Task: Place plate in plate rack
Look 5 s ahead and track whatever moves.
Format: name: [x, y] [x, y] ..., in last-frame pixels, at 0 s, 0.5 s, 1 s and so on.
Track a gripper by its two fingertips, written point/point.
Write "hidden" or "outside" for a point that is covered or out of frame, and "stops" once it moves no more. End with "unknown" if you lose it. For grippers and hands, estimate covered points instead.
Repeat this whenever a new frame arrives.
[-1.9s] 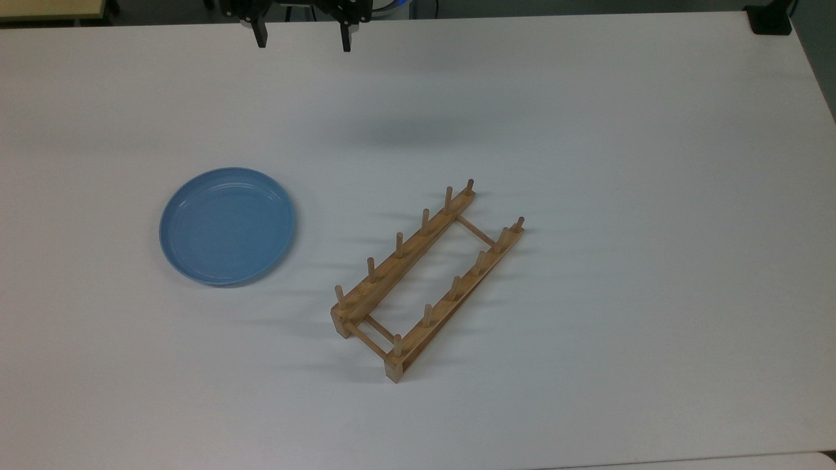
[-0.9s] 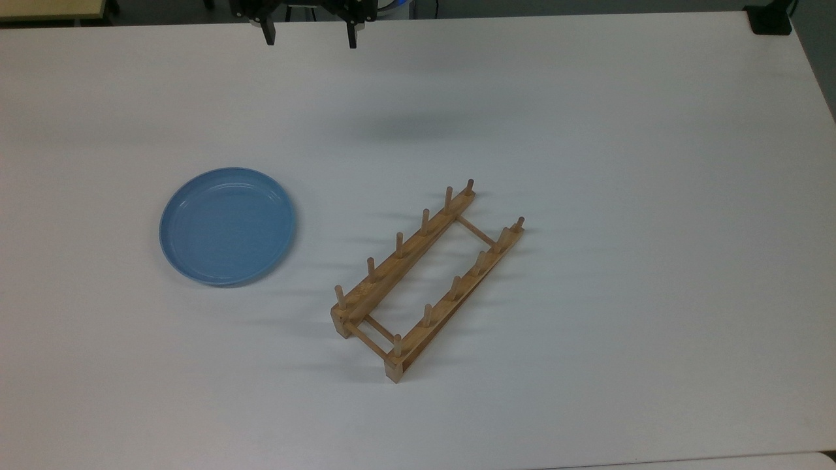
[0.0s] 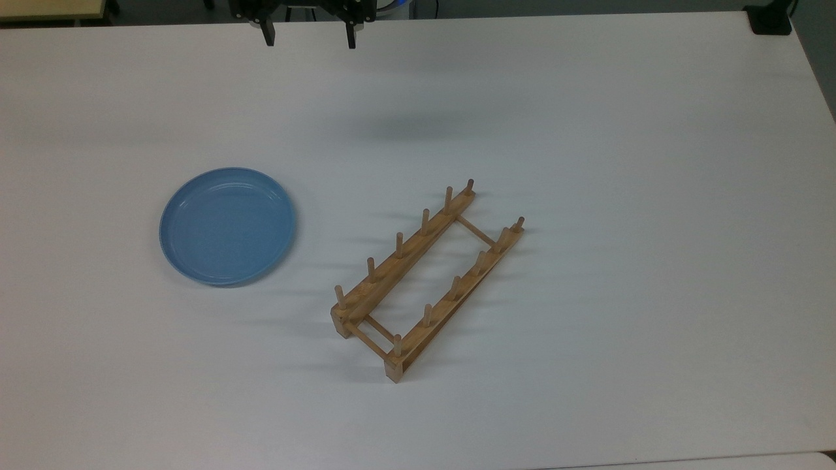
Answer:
gripper: [275, 41]/[348, 44] [275, 45]/[347, 47] [243, 70]/[317, 75] [185, 134]/[252, 148] [157, 179]/[215, 194] [161, 206]/[208, 217] [164, 215]/[205, 224] [154, 218]/[193, 227] [149, 221]/[189, 231] [140, 217]/[181, 225] [137, 213]/[172, 219]

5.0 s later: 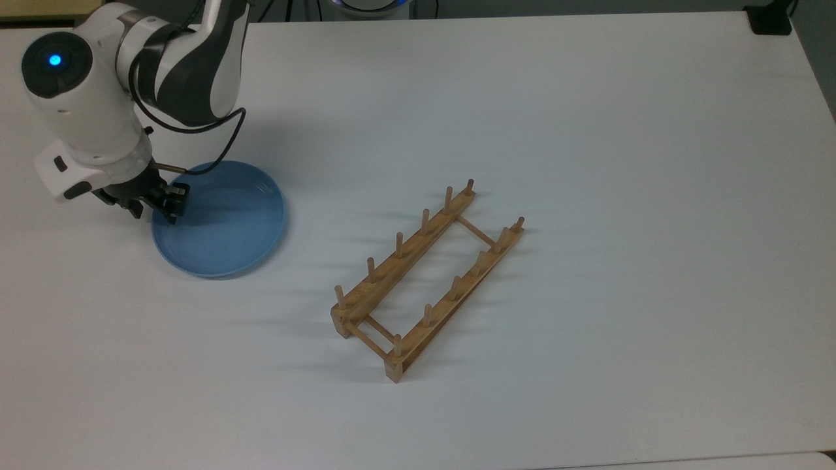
blue plate: [218, 219] [214, 220] [214, 229] [217, 231] stops
gripper: [139, 214]/[173, 220] [150, 220]/[173, 224] [153, 223]/[161, 225] [152, 221]/[158, 222] [140, 204]/[140, 204] [135, 199]/[138, 200] [118, 201]/[160, 208] [130, 208]/[173, 215] [143, 216]/[177, 222] [157, 223]/[164, 224] [159, 223]/[163, 224]

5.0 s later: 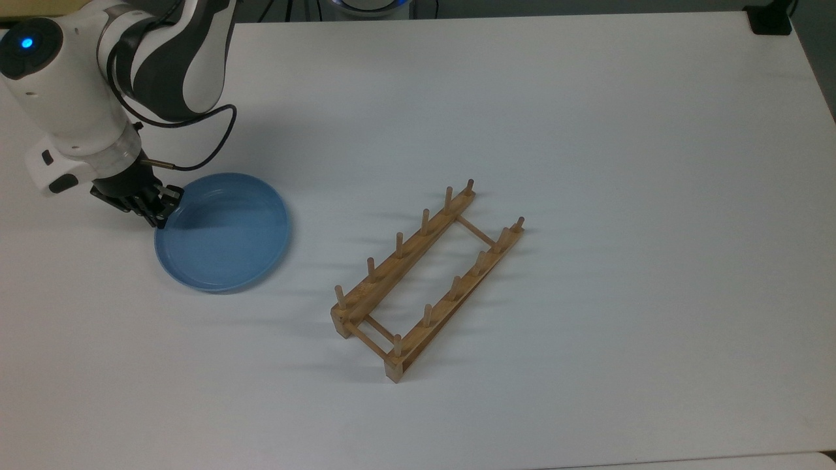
blue plate: [222, 232] [222, 232] [217, 241] [192, 246] [191, 258] [221, 257] [272, 244] [311, 275] [340, 285] [343, 297] [350, 299]
gripper: [159, 224]/[162, 224] [159, 224]/[162, 224] [155, 227]/[157, 227] [121, 220]/[125, 221] [93, 220]/[97, 220] [121, 229]/[126, 229] [162, 203]/[167, 203] [213, 234]/[218, 235] [244, 244]/[249, 245] [258, 252]/[263, 253] [268, 254]/[273, 255]

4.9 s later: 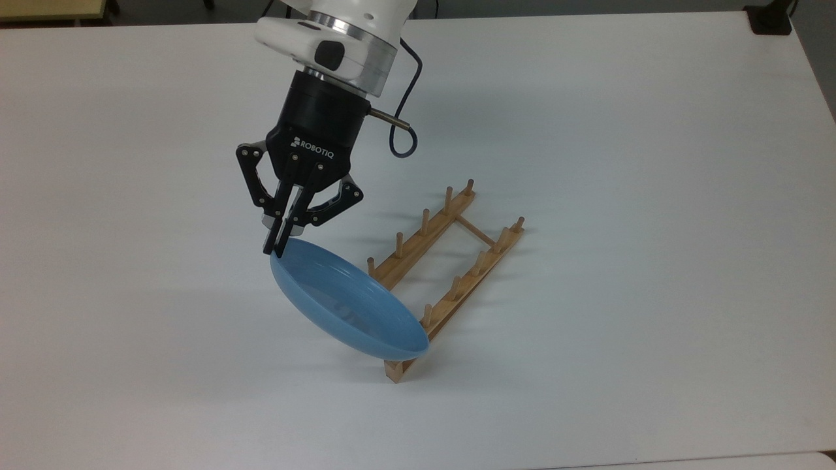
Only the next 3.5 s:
blue plate: [349, 299] [356, 298] [367, 299] [375, 297] [381, 301] stops
gripper: [267, 254]/[271, 255] [273, 255]/[278, 256] [292, 257]/[296, 259] [298, 258]/[308, 260] [279, 240]/[350, 261] [314, 217]/[390, 242] [340, 160]/[402, 187] [304, 76]/[373, 92]

